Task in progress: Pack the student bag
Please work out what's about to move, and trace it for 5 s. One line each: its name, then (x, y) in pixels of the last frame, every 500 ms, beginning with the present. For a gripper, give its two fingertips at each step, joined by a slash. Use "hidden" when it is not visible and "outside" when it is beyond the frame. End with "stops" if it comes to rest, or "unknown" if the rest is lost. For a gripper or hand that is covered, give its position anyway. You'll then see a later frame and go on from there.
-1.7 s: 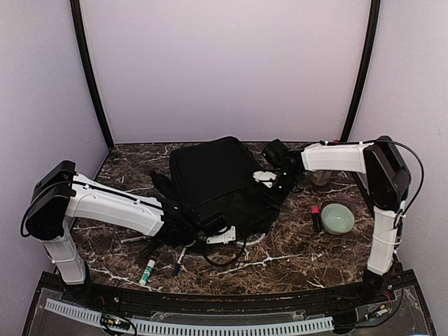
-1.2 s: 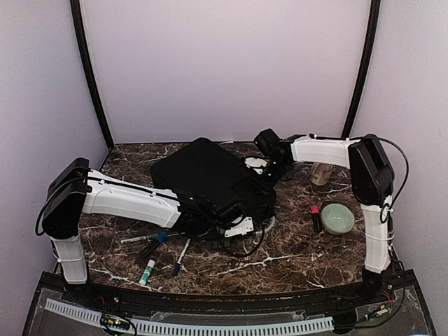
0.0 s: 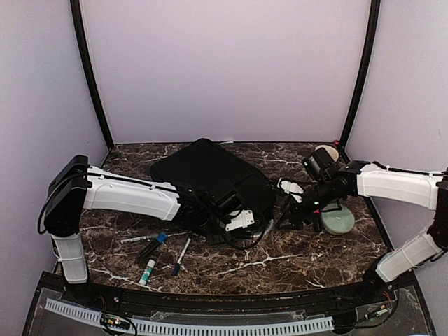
black backpack: (213, 186) (211, 185) (209, 185) (209, 185) (209, 185) (209, 185) (211, 186) (215, 191) (213, 196) stops
left gripper: (255, 233)/(251, 225) (264, 224)/(261, 216) (266, 216)/(263, 208) (265, 213)/(263, 205) (265, 211)/(263, 204) (265, 211)/(263, 203) (264, 218)/(262, 210) (250, 233)/(248, 226) (240, 235)/(239, 226) (259, 239)/(260, 230) (257, 243)/(260, 234)
right gripper: (276, 225)/(285, 228) (273, 223)/(281, 226) (270, 216)/(276, 221) (268, 216)/(273, 220) (266, 213)/(271, 217) (268, 210)/(273, 215) (276, 205)/(281, 209) (277, 207)/(281, 211) (269, 219)/(273, 222) (268, 220)/(272, 223) (273, 219)/(277, 223)

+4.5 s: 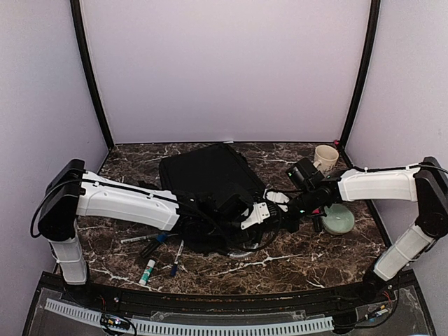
black backpack: (212, 197) (212, 197) (213, 198) (213, 199) (213, 200) (213, 200) (214, 199) (224, 193) (227, 191) stops
left gripper: (260, 239)/(262, 230) (256, 244)/(260, 234) (252, 244)/(254, 235) (249, 245)/(251, 237) (221, 225)/(223, 215) (174, 201)/(176, 191) (170, 211)/(170, 203) (192, 210)/(192, 205) (190, 209)/(192, 200) (169, 242)/(178, 234) (172, 258)/(184, 256)
right gripper: (268, 220)/(272, 223) (273, 219)/(277, 223) (270, 208)/(274, 212) (267, 200)/(272, 204) (270, 196)/(280, 199) (255, 197)/(265, 201) (232, 213)/(241, 216) (244, 208)/(250, 211) (249, 206)/(255, 209) stops

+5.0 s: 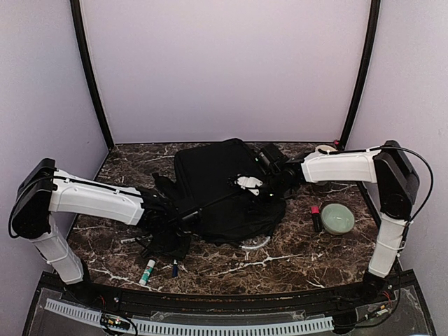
black backpack: (227, 191) (227, 191) (227, 191) (227, 191) (227, 191) (228, 193) (230, 200) stops
white pen with dark blue cap: (176, 257) (177, 257) (176, 257) (179, 252) (200, 238) (225, 226) (232, 215) (234, 205) (238, 207) (236, 207) (234, 204)
left gripper: (172, 260)/(185, 258) (174, 261)/(184, 260) (175, 259)/(180, 258) (178, 251)/(181, 249) (198, 240)/(201, 235) (222, 227)/(224, 223) (230, 214)/(231, 209) (232, 204)/(232, 198) (232, 216)/(232, 201) (236, 227)/(236, 216) (236, 213)/(236, 206)
right gripper: (249, 206)/(255, 209) (249, 206)/(255, 209) (250, 198)/(257, 201) (248, 187)/(256, 191) (238, 189)/(244, 192) (233, 182)/(238, 185) (235, 180)/(239, 183) stops

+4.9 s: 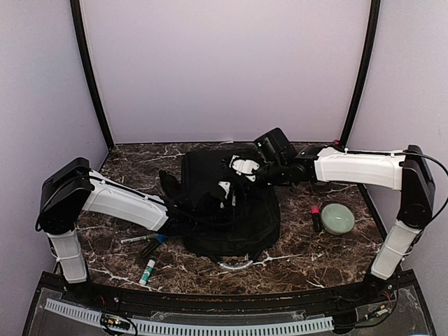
white pen with dark blue cap: (234, 204) hidden hidden hidden hidden hidden hidden (216, 192) stops
left gripper: (237, 214)/(236, 208) (235, 198)/(234, 192) (230, 201)/(230, 194) (233, 209)/(232, 200) (234, 206)/(234, 197) (236, 194)/(234, 187) (234, 199)/(234, 192) (206, 214)/(206, 203) (171, 239)/(177, 229) (144, 267)/(157, 261) (142, 277)/(152, 275)
right gripper: (237, 182)/(242, 186) (239, 179)/(244, 182) (240, 178)/(244, 181) (240, 178)/(244, 181) (240, 177)/(245, 180) (241, 175)/(245, 178) (241, 175)/(245, 178) (241, 176)/(245, 179) (243, 177)/(248, 181) stops

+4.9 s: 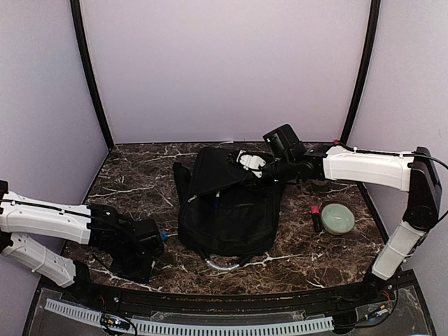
green and white glue stick: (147, 272) (148, 271) (158, 263) (195, 238) (223, 208) (229, 192) hidden hidden (224, 186) stops
left gripper: (141, 277)/(152, 275) (145, 274)/(152, 274) (155, 265)/(162, 266) (192, 239)/(199, 240) (219, 209)/(226, 210) (224, 193)/(232, 194) (222, 199)/(229, 199) (219, 208)/(227, 206) (219, 204)/(225, 197) (196, 220)/(203, 211) (162, 246)/(173, 237)

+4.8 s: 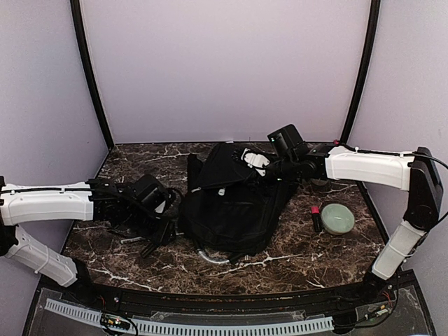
black highlighter with blue cap: (153, 245) (154, 245) (155, 245) (156, 246) (158, 246) (179, 234) (214, 212) hidden (221, 204) hidden hidden
left gripper: (166, 244)/(176, 235) (154, 248)/(166, 242) (149, 250)/(160, 246) (152, 249)/(160, 248) (154, 248)/(162, 249) (175, 235)/(183, 236) (210, 213)/(217, 215) (219, 202)/(228, 203) (208, 213)/(218, 211) (213, 211)/(222, 207) (224, 202)/(232, 198)

